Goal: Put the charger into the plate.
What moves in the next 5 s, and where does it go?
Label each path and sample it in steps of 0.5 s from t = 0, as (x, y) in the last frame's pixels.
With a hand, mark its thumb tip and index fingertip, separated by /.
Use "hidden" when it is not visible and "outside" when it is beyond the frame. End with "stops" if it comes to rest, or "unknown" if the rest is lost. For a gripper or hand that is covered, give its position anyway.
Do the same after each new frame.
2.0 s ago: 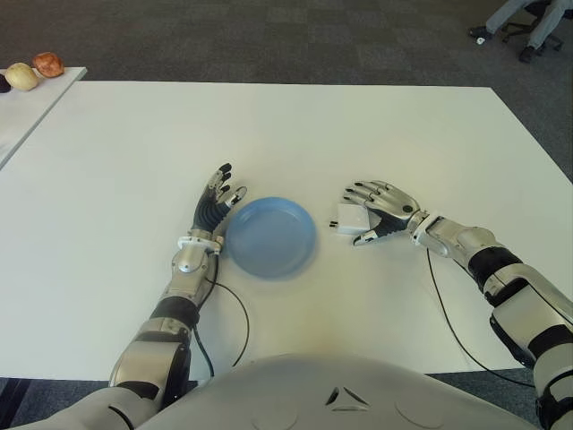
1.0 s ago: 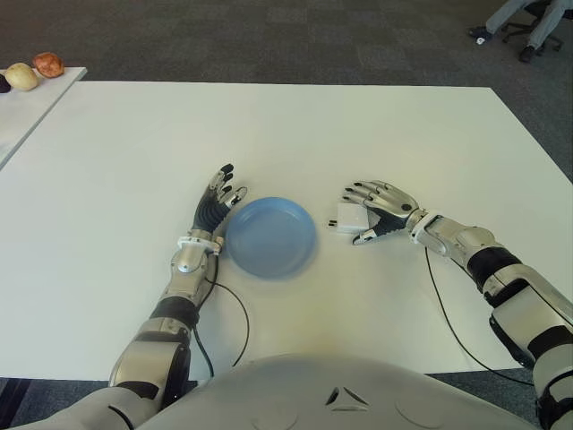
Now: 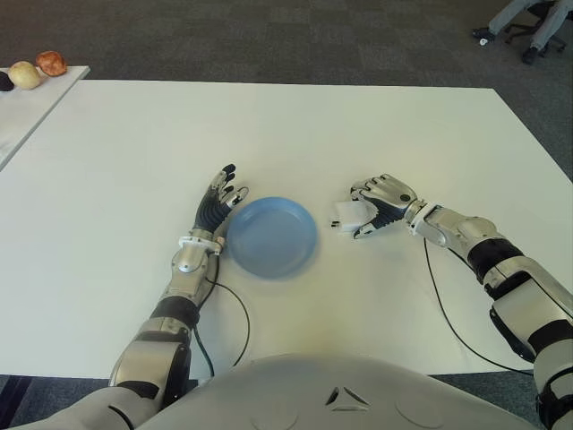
right robot hand: (354, 236)/(352, 197) (354, 236)/(351, 197) (356, 230)/(352, 192) (359, 218)/(354, 181) (363, 205)/(356, 171) (357, 205)/(350, 168) (352, 203)/(345, 166) (350, 204)/(344, 169) (356, 223)/(338, 183) (355, 226)/(338, 190) (355, 228)/(338, 193)

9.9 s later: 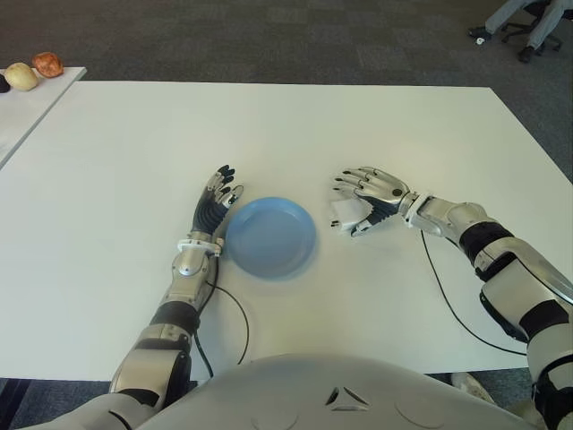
right robot hand: (351, 235)/(333, 188) (351, 236)/(332, 190) (351, 236)/(335, 191) (351, 236)/(336, 191) (351, 236)/(335, 191) (351, 236)/(334, 190) (351, 235)/(334, 190) (349, 234)/(343, 193) (347, 231)/(346, 192) stops

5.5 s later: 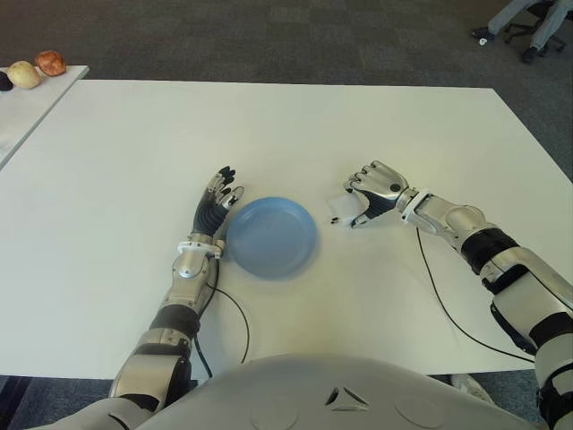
white charger: (346, 209) (351, 197) stops
right robot hand: (351, 226)/(348, 191) (355, 208)/(348, 174) (356, 202)/(348, 169) (356, 202)/(348, 169) (356, 202)/(349, 168) (352, 203)/(346, 164) (342, 207)/(341, 157) (340, 204)/(349, 163) (337, 202)/(351, 167) stops

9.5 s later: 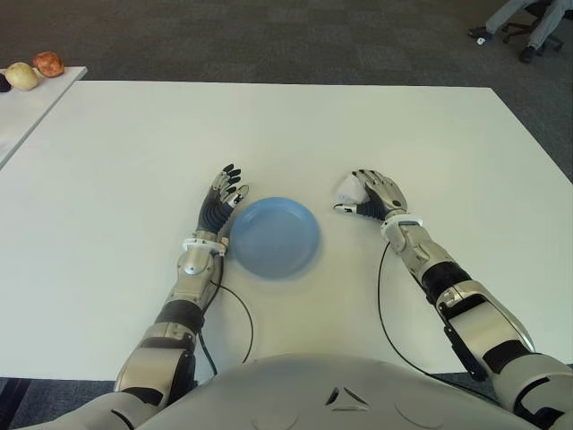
white charger: (354, 190) (353, 189) (350, 189) (349, 188) (350, 188) (351, 188) (352, 161) (345, 136) (327, 159) (310, 181) (295, 204)
right robot hand: (333, 207)/(352, 173) (335, 211)/(352, 173) (336, 211)/(349, 173) (336, 211)/(348, 173) (337, 211)/(348, 173) (338, 211)/(348, 173) (338, 190)/(348, 142) (327, 172)/(341, 112) (313, 194)/(321, 135) (299, 217)/(302, 159) (289, 238)/(287, 184)

